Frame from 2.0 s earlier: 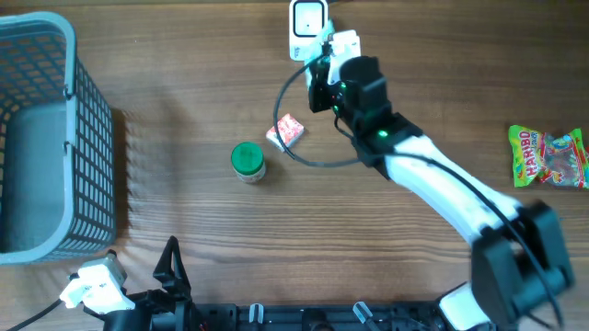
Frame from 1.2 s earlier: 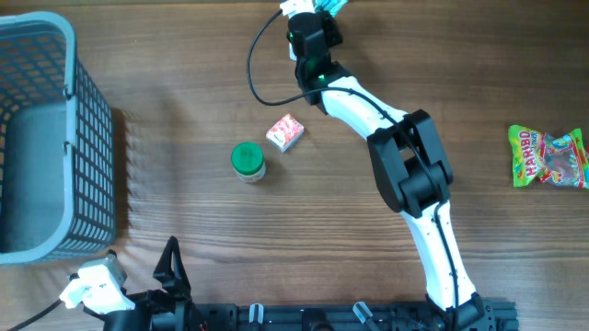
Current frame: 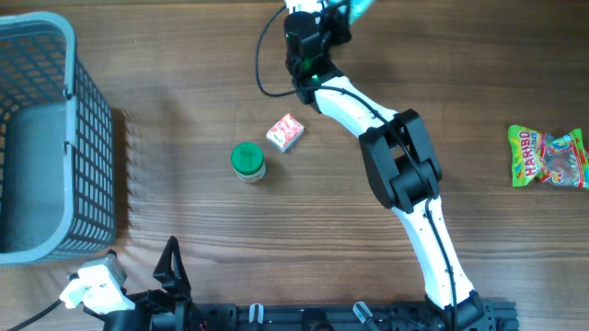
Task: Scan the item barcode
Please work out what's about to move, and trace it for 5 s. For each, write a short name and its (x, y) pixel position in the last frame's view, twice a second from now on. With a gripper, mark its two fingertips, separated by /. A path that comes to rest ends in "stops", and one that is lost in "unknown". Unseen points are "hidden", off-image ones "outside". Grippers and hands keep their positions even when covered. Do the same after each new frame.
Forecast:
teal wipes packet: (354, 6) (460, 48) (564, 105) hidden hidden (567, 128) stops
robot's right gripper: (353, 4)/(354, 4) (441, 17)/(442, 16) (552, 103)/(554, 103) (513, 100)/(553, 117) (472, 33)/(514, 57) (333, 92)/(377, 105) (270, 129)/(311, 129) (280, 144)/(306, 131) (270, 149)/(302, 123) (276, 151)/(307, 127) (272, 149)/(304, 121)

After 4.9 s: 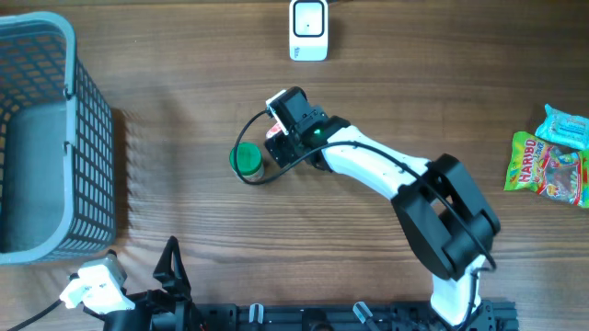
small red and white tissue pack: (283, 132) (288, 131) (292, 130) (293, 130) hidden (241, 183) (254, 184) (248, 153) (263, 60) (305, 24) (306, 21)
robot's right gripper: (276, 145)/(309, 121) (272, 153)/(298, 124) (277, 141)/(291, 124) (286, 137)/(287, 136) (278, 135)/(280, 133) (264, 182)/(264, 180) (276, 189)/(275, 187) (263, 156)/(263, 153) (266, 63)/(267, 63) (312, 20)/(312, 22) (304, 6)/(304, 8)

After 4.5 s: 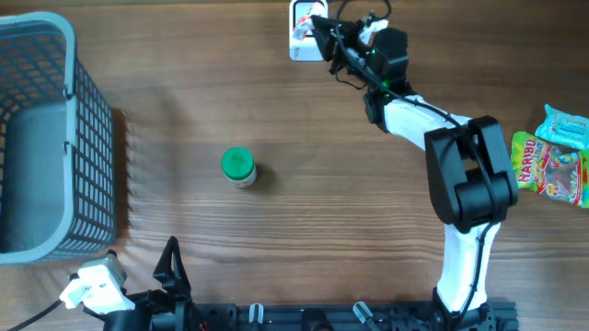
small red and white tissue pack: (305, 24) (306, 21) (307, 18) (333, 17) (459, 85) (527, 120) hidden (512, 117) stops
jar with green lid: (239, 167) (239, 167) (239, 167) (239, 167) (239, 167) (239, 167) (239, 167) (239, 167) (229, 177) (216, 189) (205, 200)
robot's right gripper: (312, 20)/(312, 22) (304, 6)/(304, 8) (303, 15)/(302, 17) (337, 12)/(338, 13) (466, 78)/(467, 80) (533, 99)/(558, 123) (372, 57)/(409, 80) (237, 141)/(278, 162) (227, 143)/(262, 171) (225, 146)/(257, 173) (227, 166)/(257, 183)

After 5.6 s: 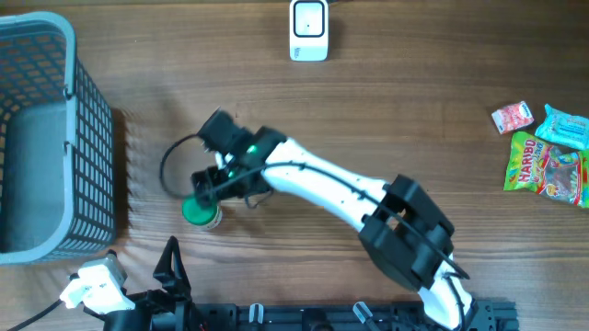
jar with green lid: (202, 211) (202, 211) (202, 211) (202, 211) (202, 211) hidden hidden (303, 158) (320, 144) (327, 136) (324, 134)
robot's left gripper: (117, 250)/(172, 239) (115, 251)/(170, 239) (102, 246)/(159, 232) (47, 264)/(118, 258) (29, 298)/(109, 292) (29, 298)/(110, 291) (29, 298)/(110, 291) (52, 287)/(130, 287) (128, 209)/(181, 205) (146, 208)/(193, 201) (164, 211)/(210, 207)
robot's right gripper: (198, 201)/(239, 190) (200, 194)/(240, 181) (191, 197)/(230, 185) (184, 201)/(224, 187) (178, 215)/(219, 195) (181, 215)/(219, 193) (199, 208)/(225, 193) (289, 152)/(316, 147) (318, 135)/(346, 136) (305, 129)/(337, 122) (299, 127)/(341, 123)

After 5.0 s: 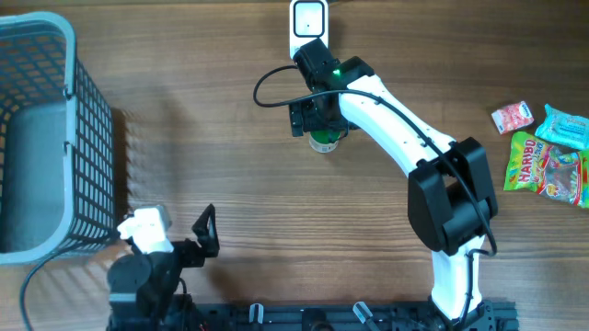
jar with green lid: (324, 134) (321, 135) (320, 136) (320, 136) (324, 140) (314, 155) (294, 143) (288, 98) (296, 40) (301, 13) (303, 10)
robot's right gripper: (299, 127)/(341, 123) (295, 129)/(337, 129) (302, 141)/(343, 150) (298, 132)/(338, 142) (309, 140)/(334, 145) (299, 153)/(327, 159) (288, 164)/(315, 175) (256, 86)/(280, 94) (280, 19)/(306, 25) outside (293, 8)/(318, 10)

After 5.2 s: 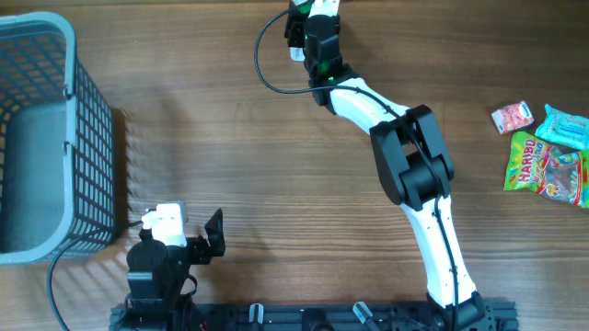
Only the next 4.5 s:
jar with green lid: (304, 9) hidden hidden (494, 80) stops
robot's right gripper: (293, 5)/(319, 7) outside (462, 43)/(485, 59) (479, 77)/(496, 97) (508, 32)/(540, 66) (515, 35)/(565, 72) (553, 181)/outside (574, 199)/outside (536, 199)/outside (459, 165)/(517, 156)

